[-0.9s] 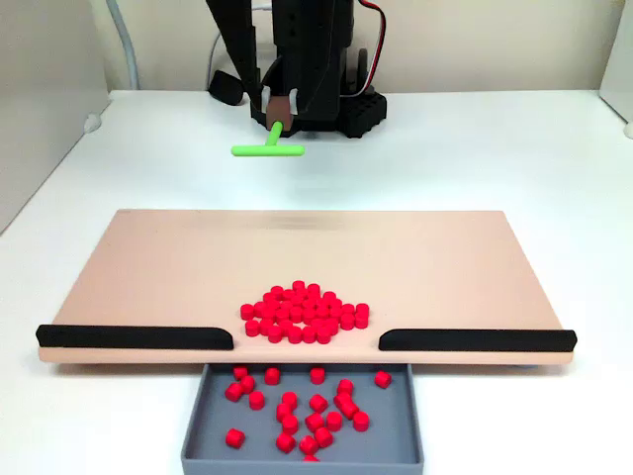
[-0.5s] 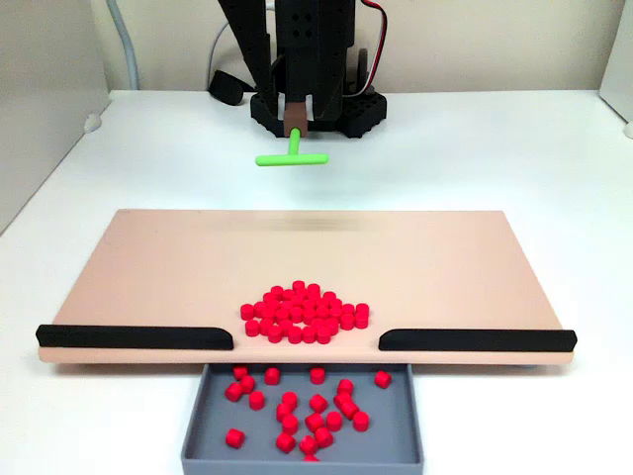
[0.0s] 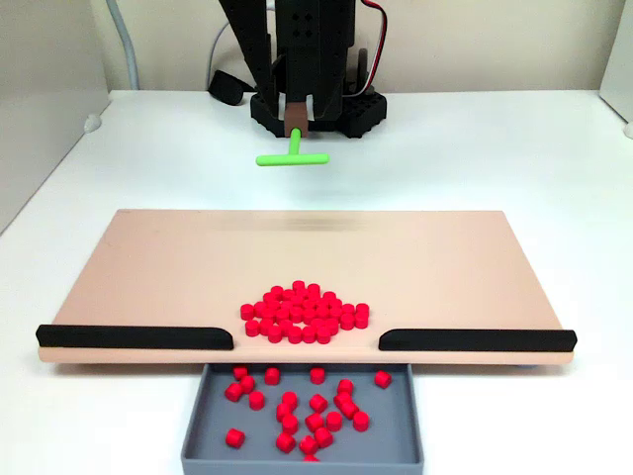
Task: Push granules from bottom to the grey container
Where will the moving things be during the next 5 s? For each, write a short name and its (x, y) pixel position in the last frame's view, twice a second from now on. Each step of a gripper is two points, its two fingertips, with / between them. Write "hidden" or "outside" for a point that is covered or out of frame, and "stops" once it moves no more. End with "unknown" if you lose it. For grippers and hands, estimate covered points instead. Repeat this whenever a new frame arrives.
green T-shaped pusher with brown handle: (295, 138) (293, 142) (293, 142) (298, 142) (302, 157) (298, 196) (300, 227) (300, 251) (300, 261) (301, 273) (301, 280)
pile of red granules: (303, 314) (303, 314) (303, 314) (303, 314) (303, 314) (303, 314) (303, 314) (303, 315) (303, 319) (304, 328) (305, 331)
black gripper: (280, 116)/(313, 117) (278, 119)/(311, 120) (279, 119)/(311, 120) (282, 119)/(314, 120) (284, 134)/(318, 134) (280, 172)/(314, 172) (283, 201)/(317, 202) (284, 223)/(318, 224) (283, 234)/(318, 235) (283, 245)/(318, 245) (282, 252)/(318, 252)

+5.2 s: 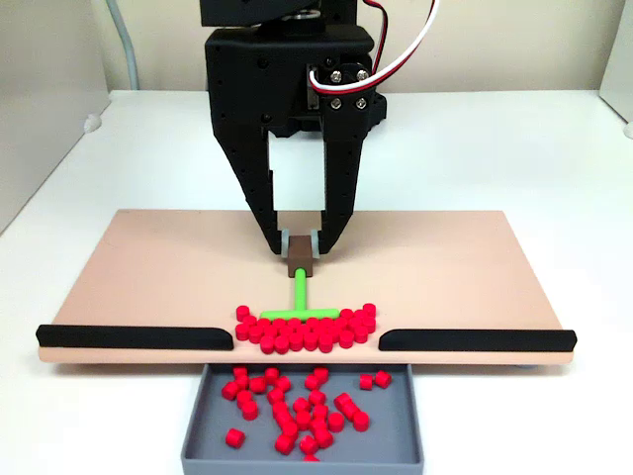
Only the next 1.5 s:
green T-shaped pusher with brown handle: (301, 282) (305, 285) (301, 224) (296, 162)
black gripper: (282, 254)/(318, 254) (286, 256)/(322, 256) (283, 199)/(318, 199) (281, 142)/(313, 143)

